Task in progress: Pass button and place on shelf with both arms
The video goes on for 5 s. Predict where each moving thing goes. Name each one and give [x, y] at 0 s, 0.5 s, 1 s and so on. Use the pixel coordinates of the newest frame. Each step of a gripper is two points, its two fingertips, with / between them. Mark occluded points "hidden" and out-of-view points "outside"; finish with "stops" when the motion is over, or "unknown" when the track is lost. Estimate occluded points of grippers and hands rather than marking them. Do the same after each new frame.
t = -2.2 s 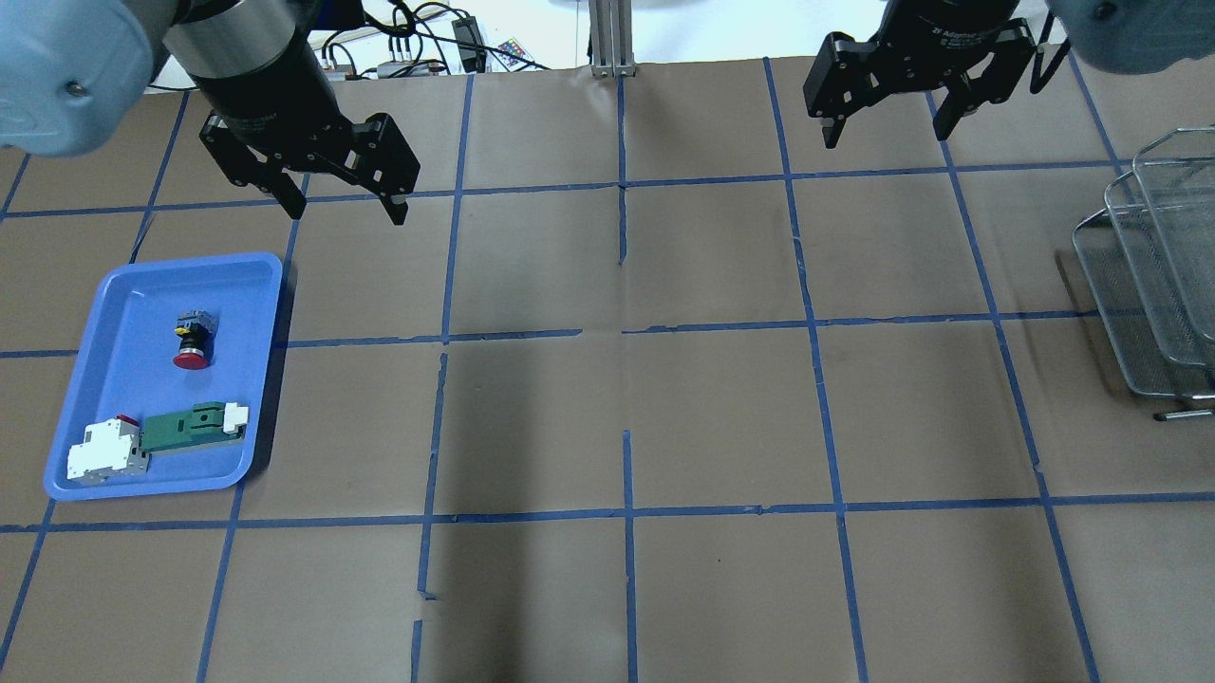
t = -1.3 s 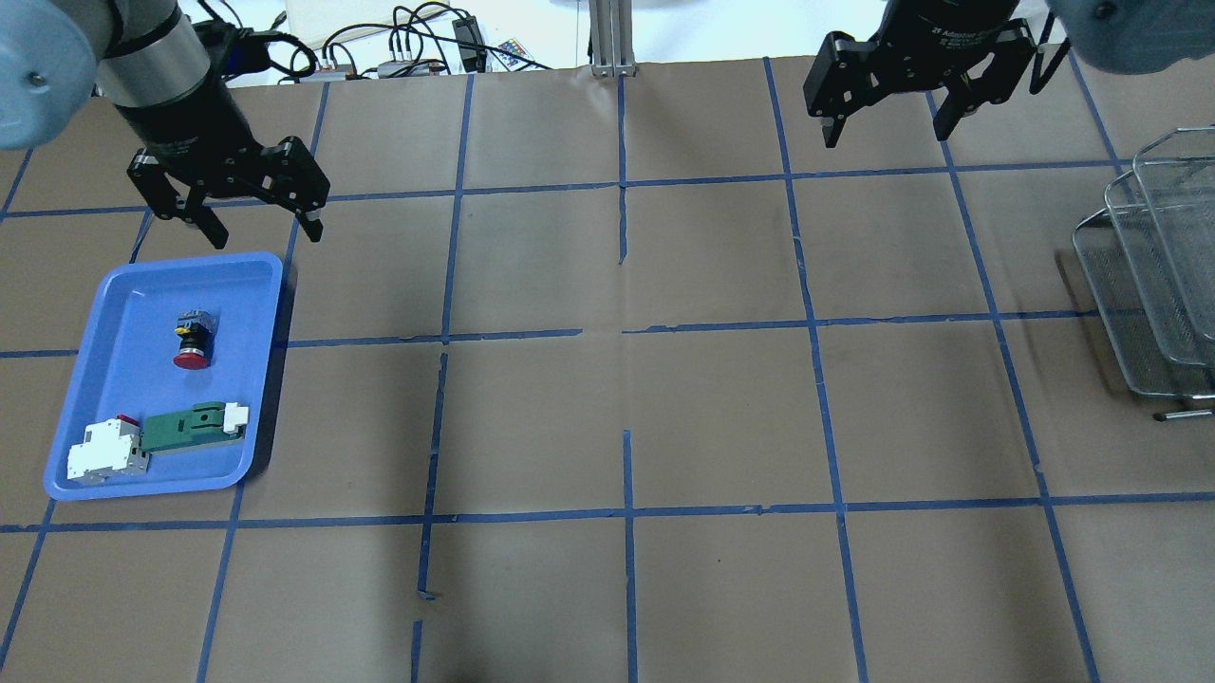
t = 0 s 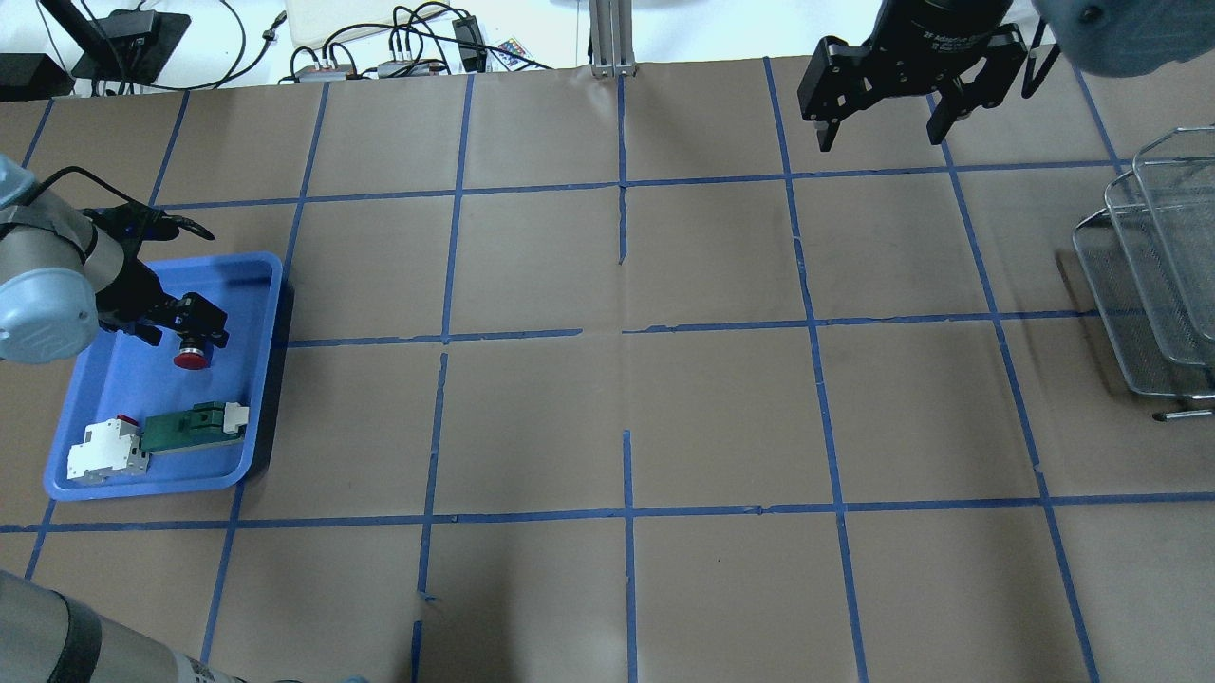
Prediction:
red push button: [192, 340] [192, 340] [192, 335] [237, 299] [364, 249] [545, 212] [685, 172] [794, 140] [833, 132] [847, 128] [849, 124]
robot's left gripper: [160, 339]/[222, 340] [172, 349]/[229, 350] [185, 346]/[210, 349] [214, 309]/[232, 317] [352, 249]/[360, 267] [534, 211]/[535, 235] [688, 166]/[688, 194] [787, 147]/[791, 177] [834, 142]/[838, 173] [837, 139]/[841, 171] [840, 132]/[844, 165]
robot's right gripper: [828, 144]/[929, 137] [828, 145]/[930, 138] [830, 146]/[932, 139] [829, 147]/[929, 139] [832, 149]/[929, 135] [892, 149]/[971, 108] [945, 132]/[1002, 84] [940, 147]/[956, 71] [949, 123]/[946, 28] [937, 129]/[929, 34] [913, 145]/[903, 59]

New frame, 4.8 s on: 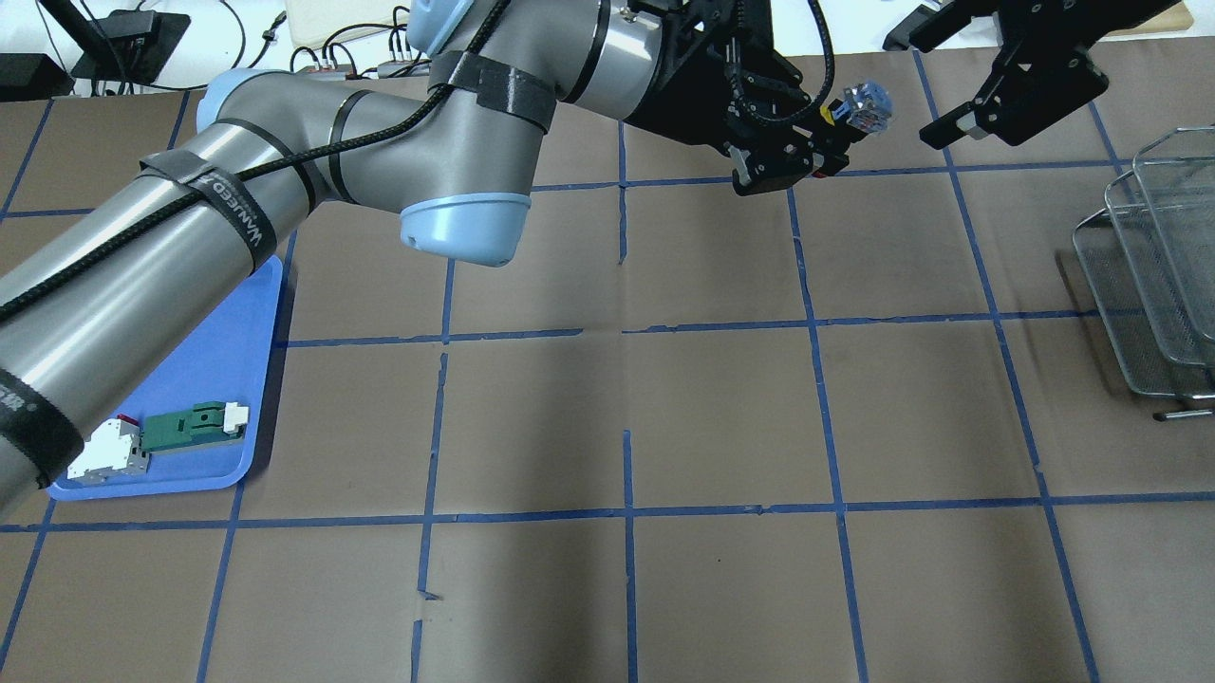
red push button: [849, 123] [849, 125] [850, 122] [852, 123] [852, 131] [852, 133] [911, 147] [1137, 152] hidden hidden hidden
robot's left gripper: [839, 133]/[843, 165] [839, 134]/[843, 167] [840, 133]/[844, 166] [843, 132]/[847, 165] [847, 129]/[851, 164] [835, 97]/[846, 185] [789, 84]/[806, 175] [638, 128]/[666, 203] [472, 152]/[509, 207] [370, 183]/[426, 231] [255, 213]/[334, 246]
robot's right gripper: [923, 138]/[914, 48] [900, 152]/[888, 67] [880, 169]/[866, 85] [872, 170]/[860, 99] [865, 151]/[859, 116] [866, 148]/[861, 117] [922, 156]/[917, 127] [1150, 152]/[1149, 126] outside outside outside

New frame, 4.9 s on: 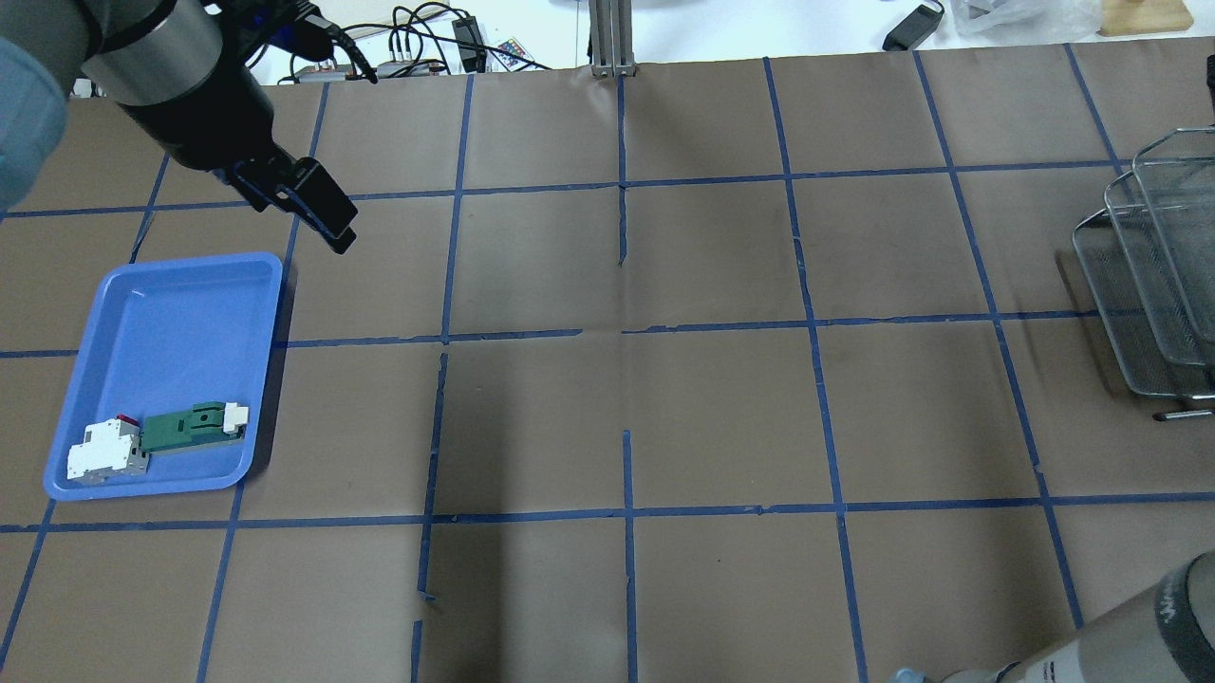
robot's left gripper: [271, 207]/[346, 244] [232, 233]/[325, 246] [251, 247]/[350, 244] [259, 250]/[358, 248] stops
robot's right gripper: outside outside outside outside [1101, 220]/[1119, 159] [905, 212]/[966, 156] [869, 176]/[965, 153] [877, 160]/[980, 153] [828, 162]/[932, 162] [825, 171]/[927, 171] [826, 173]/[928, 173]

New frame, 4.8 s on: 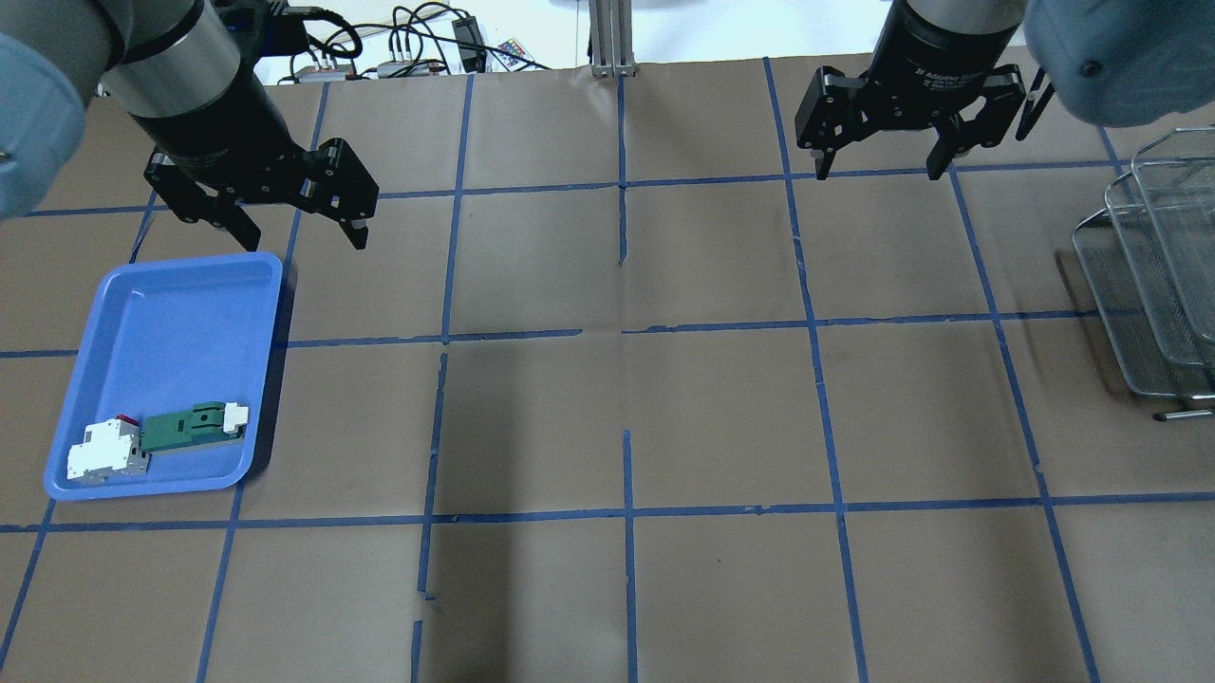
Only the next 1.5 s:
robot's right gripper: [825, 172]/[928, 172] [828, 174]/[931, 173] [830, 171]/[933, 170] [848, 169]/[952, 164]

